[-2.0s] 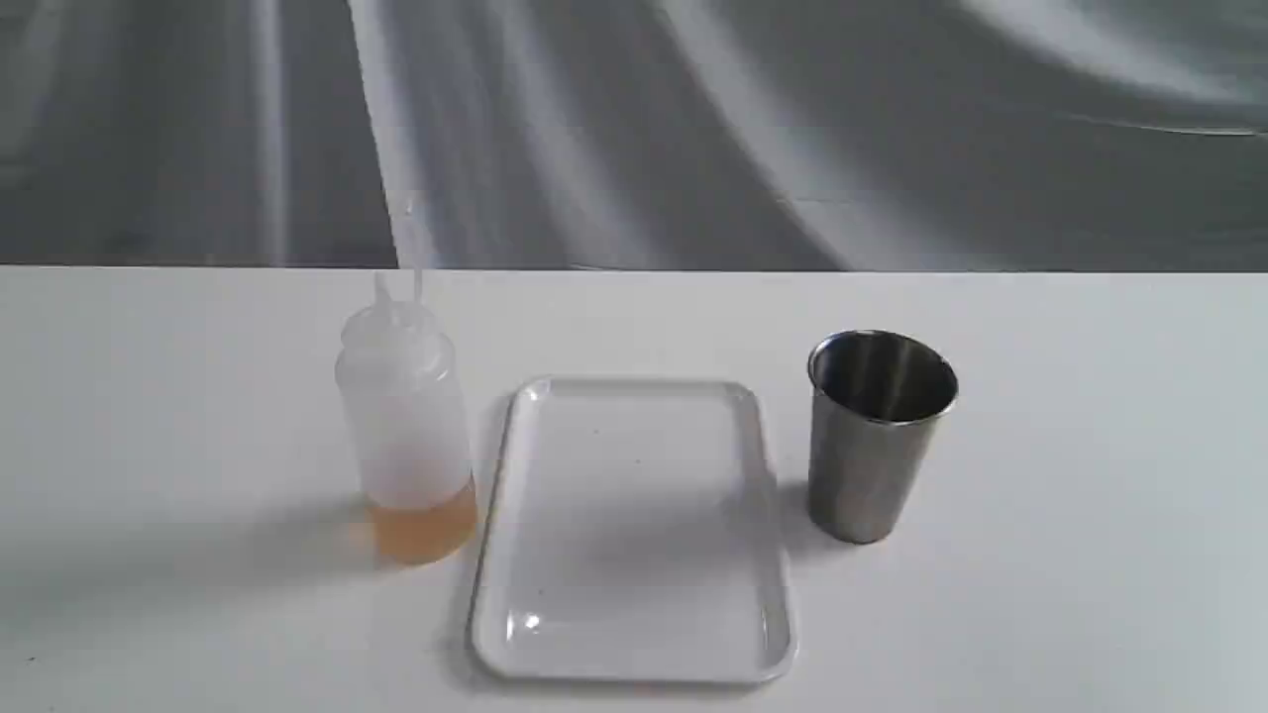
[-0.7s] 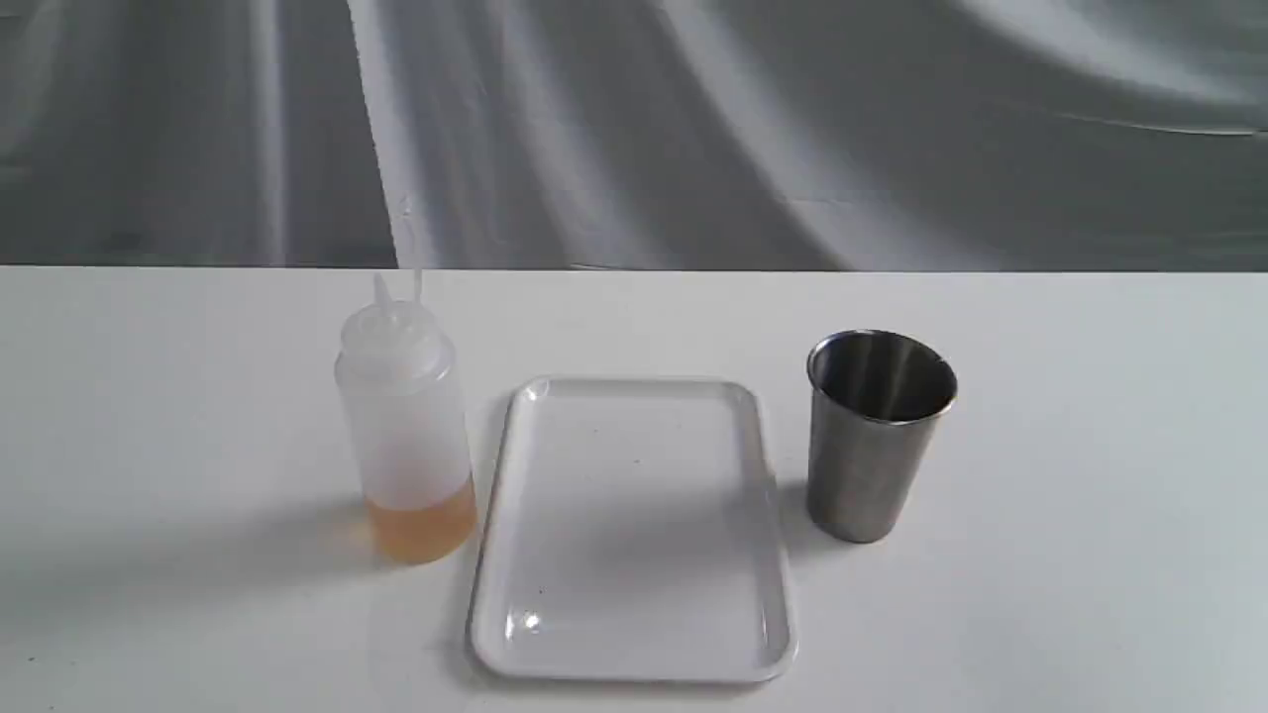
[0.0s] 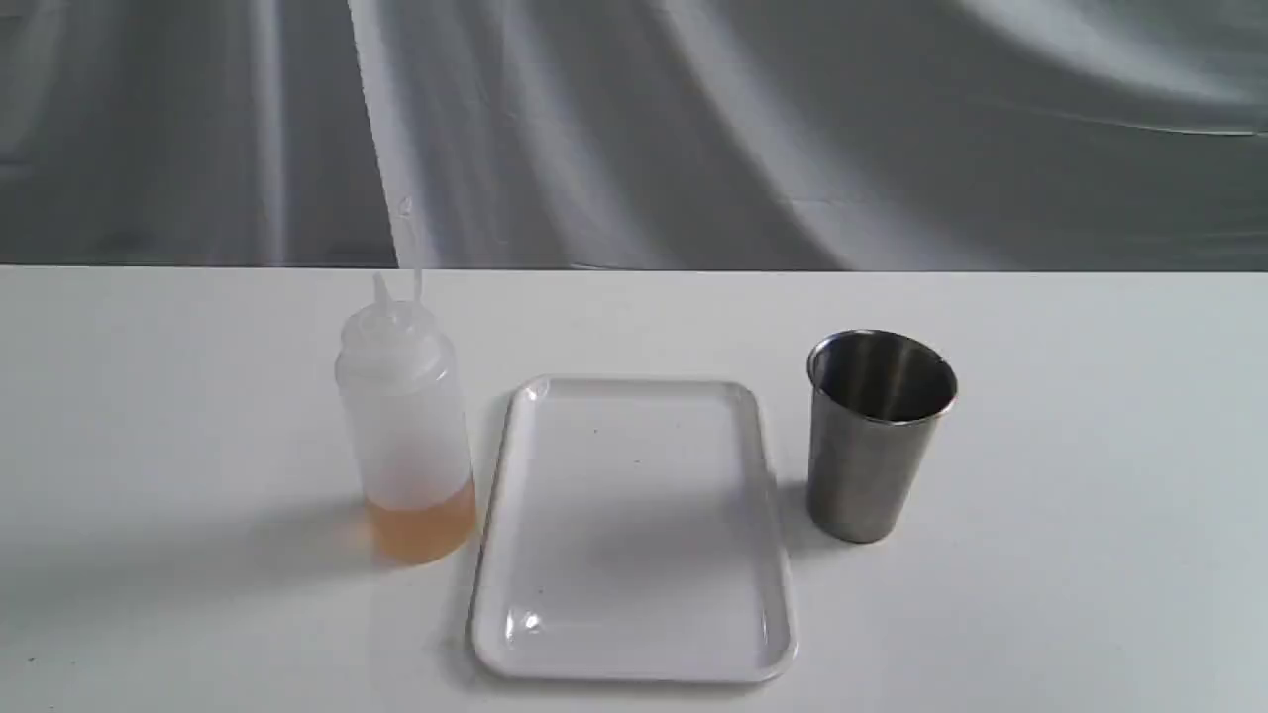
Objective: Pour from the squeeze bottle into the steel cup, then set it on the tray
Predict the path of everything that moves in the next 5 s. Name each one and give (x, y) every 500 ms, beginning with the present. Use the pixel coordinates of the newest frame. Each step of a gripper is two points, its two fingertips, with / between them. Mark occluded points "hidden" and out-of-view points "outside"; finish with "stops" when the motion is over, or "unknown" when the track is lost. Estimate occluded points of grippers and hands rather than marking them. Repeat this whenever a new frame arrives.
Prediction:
robot's right gripper: outside outside outside outside outside outside outside (650, 156)/(650, 156) (619, 315)/(621, 315) (467, 446)/(613, 360) (402, 468)/(539, 365)

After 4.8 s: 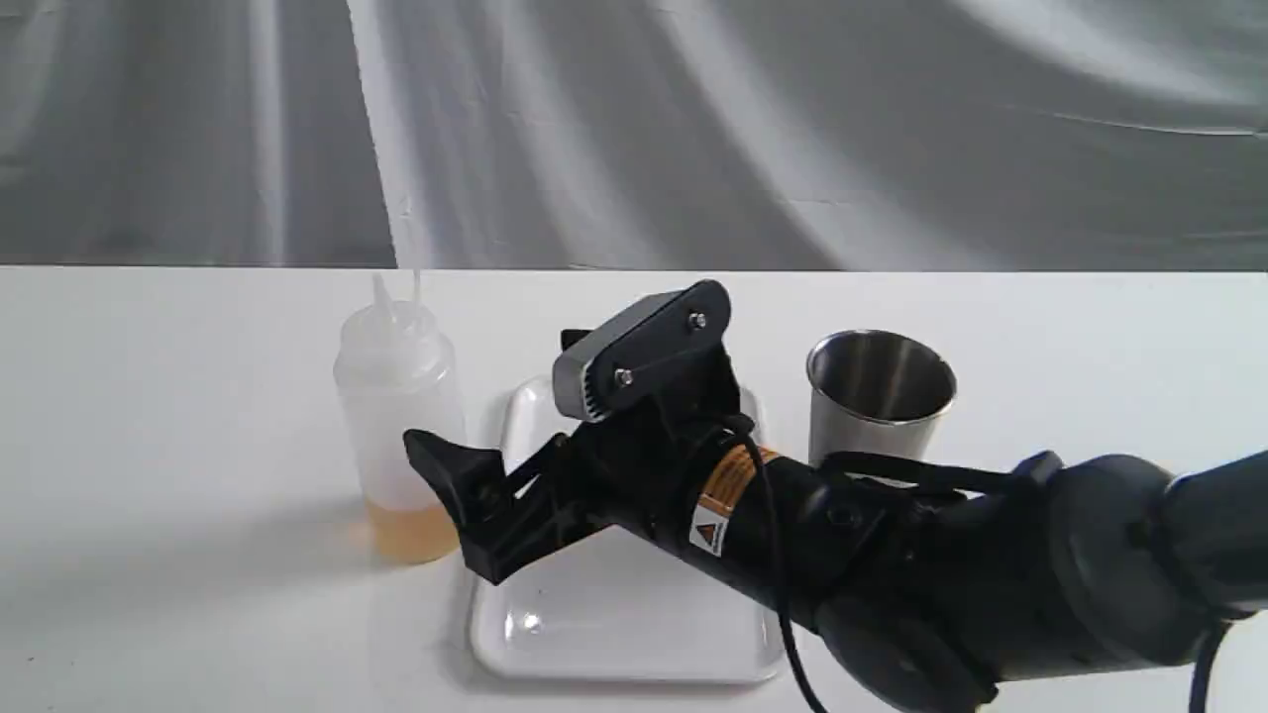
translucent squeeze bottle with amber liquid: (406, 430) (406, 430) (406, 430) (406, 430) (406, 430) (406, 430) (408, 428) (399, 373) (404, 206) (609, 89) (925, 87)
robot's right gripper: (421, 447)/(564, 349) (384, 466)/(517, 368) (362, 481)/(487, 386) (349, 487)/(470, 394) (346, 498)/(463, 406) (340, 488)/(456, 399) (355, 477)/(430, 415) (353, 463)/(429, 401) (306, 263)/(400, 197) (520, 120)/(625, 53) (878, 100)/(994, 46)

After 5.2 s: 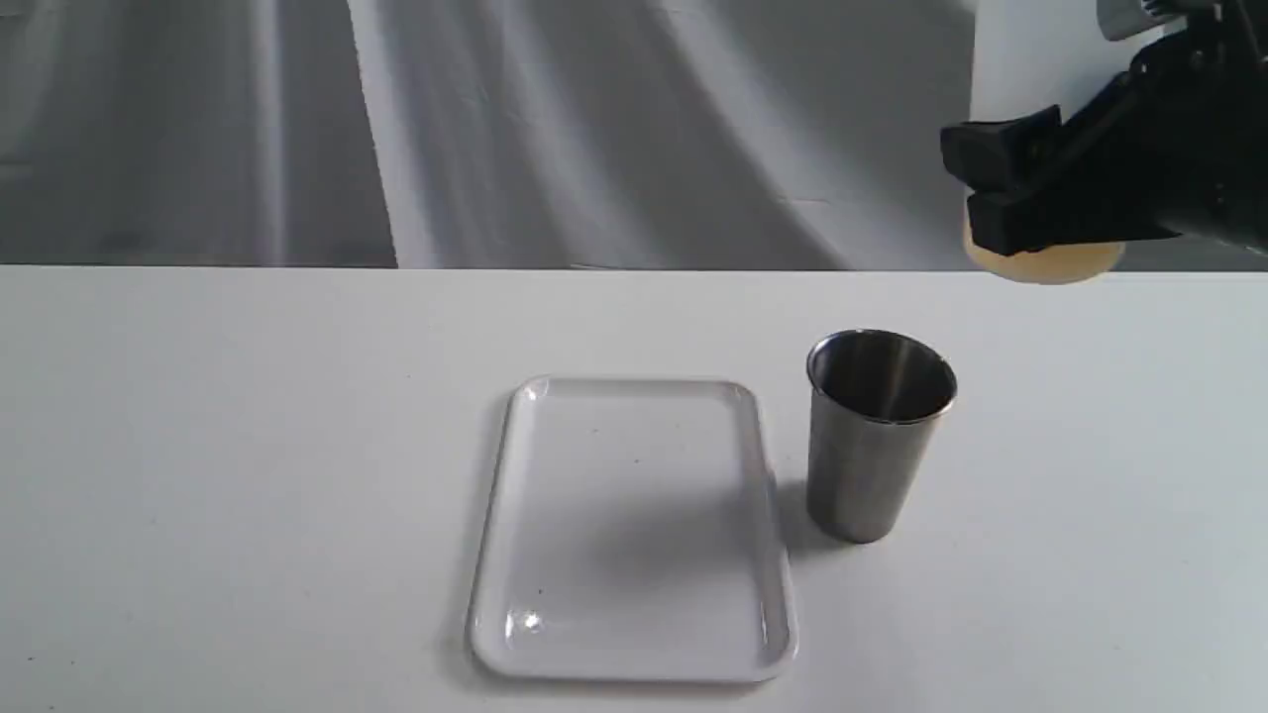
translucent squeeze bottle with amber liquid: (1048, 99) (1125, 145) (1200, 219) (1159, 291) (1157, 287) (1169, 271) (1146, 281) (1123, 290) (1114, 295) (1122, 297) (1111, 291)
robot's right gripper: (946, 132)/(1066, 79) (1030, 196)/(1158, 139) (1168, 269)/outside (1110, 346)/(1231, 280) (1107, 344)/(1222, 273) (1154, 333)/(1260, 244) (1169, 372)/(1240, 268) (1160, 365)/(1191, 252) (1163, 352)/(1169, 236) (1187, 347)/(1181, 231) (1168, 330)/(1143, 219)

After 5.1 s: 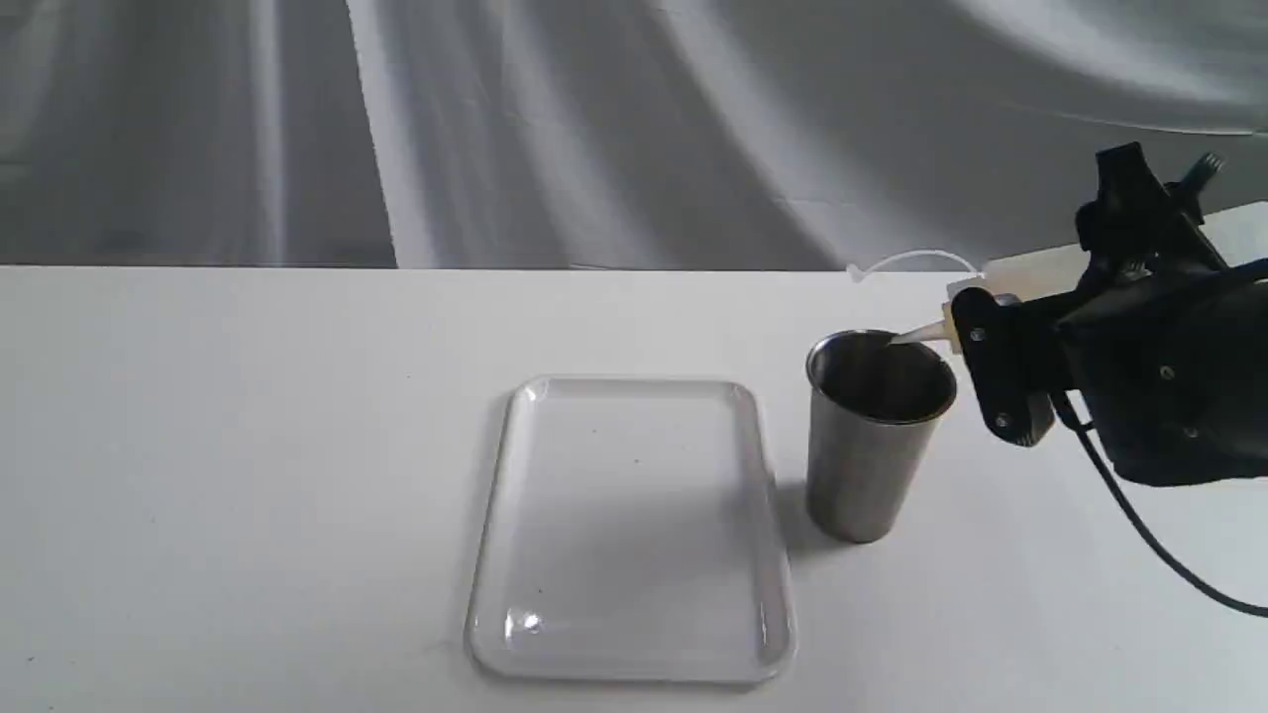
translucent squeeze bottle with amber liquid: (1107, 289) (1109, 285) (1112, 280) (1112, 281) (1110, 289) (1117, 286) (1127, 280) (1137, 273) (1092, 187) (1046, 102) (1001, 16)
robot's right gripper: (1167, 329)/(1138, 220) (1175, 327)/(1134, 220) (1179, 322)/(1137, 215) (1182, 316)/(1140, 209) (1174, 322)/(1144, 212) (1177, 370)/(1173, 255) (1154, 394)/(1196, 284) (1119, 332)/(1224, 248) (1042, 182)/(1172, 119) outside outside

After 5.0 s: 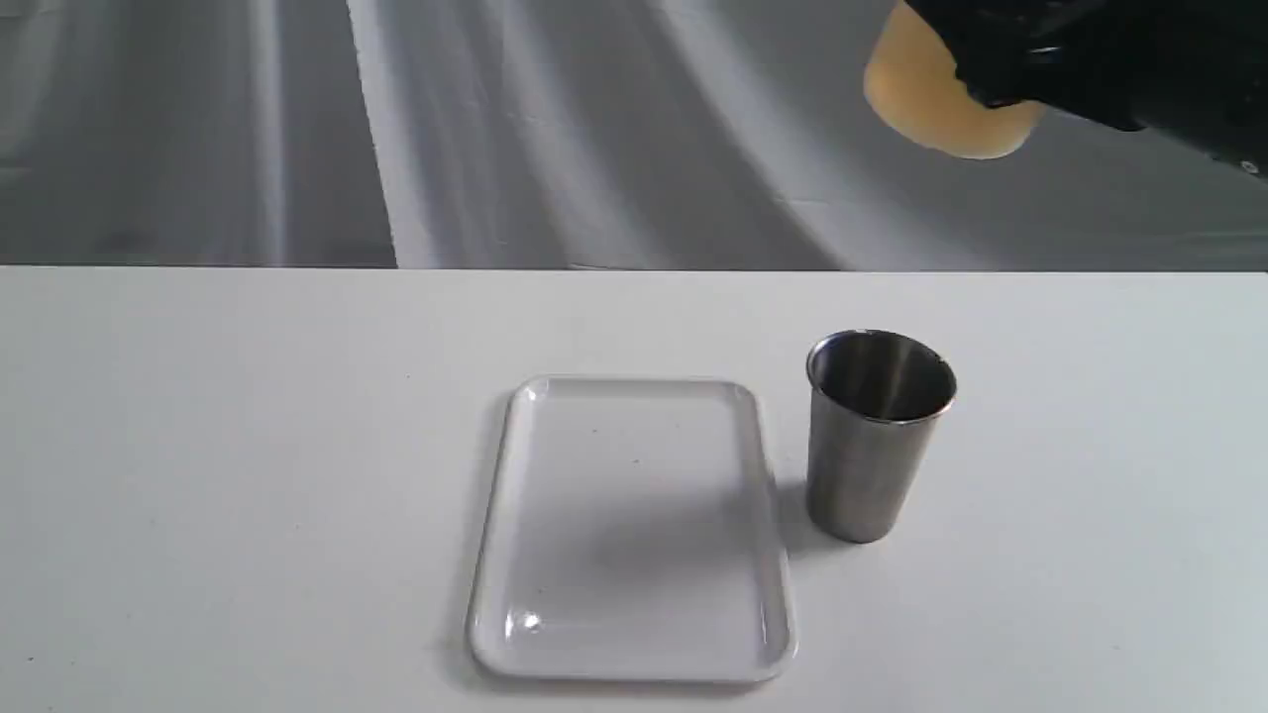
translucent squeeze bottle with amber liquid: (1001, 16) (821, 81) (712, 160) (671, 231) (646, 301) (621, 372) (616, 406) (616, 432) (616, 446) stops
robot's right gripper: outside (728, 46)/(843, 1) (603, 233)/(699, 175) (569, 336)/(653, 272) (549, 368)/(627, 309) (545, 421)/(621, 365) (545, 446)/(618, 388) (548, 472)/(620, 415) (551, 487)/(622, 428) (551, 487)/(622, 428) (541, 496)/(631, 421)

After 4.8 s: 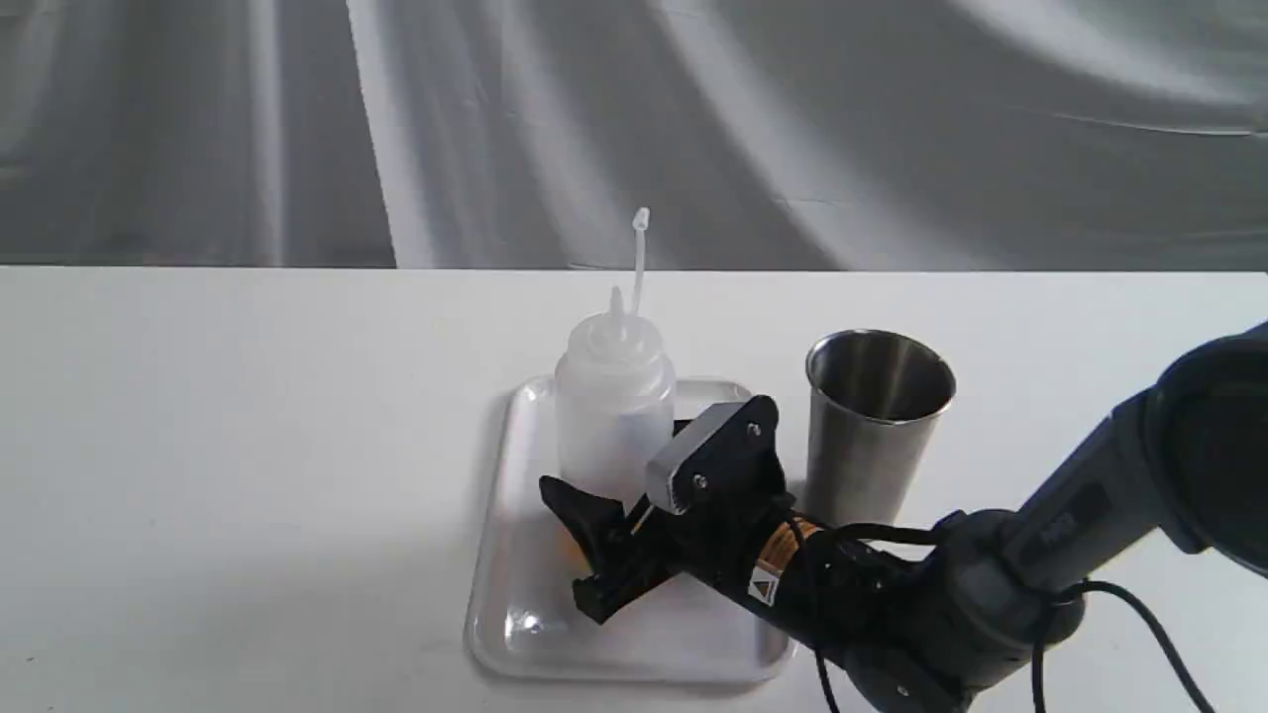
robot's right gripper: (551, 487)/(622, 428) (533, 506)/(639, 419) (535, 488)/(646, 399) (564, 521)/(679, 422) (608, 475)/(738, 366) (736, 286)/(753, 271) (889, 213)/(889, 213) (1029, 318)/(1029, 318) (901, 675)/(901, 675) outside outside

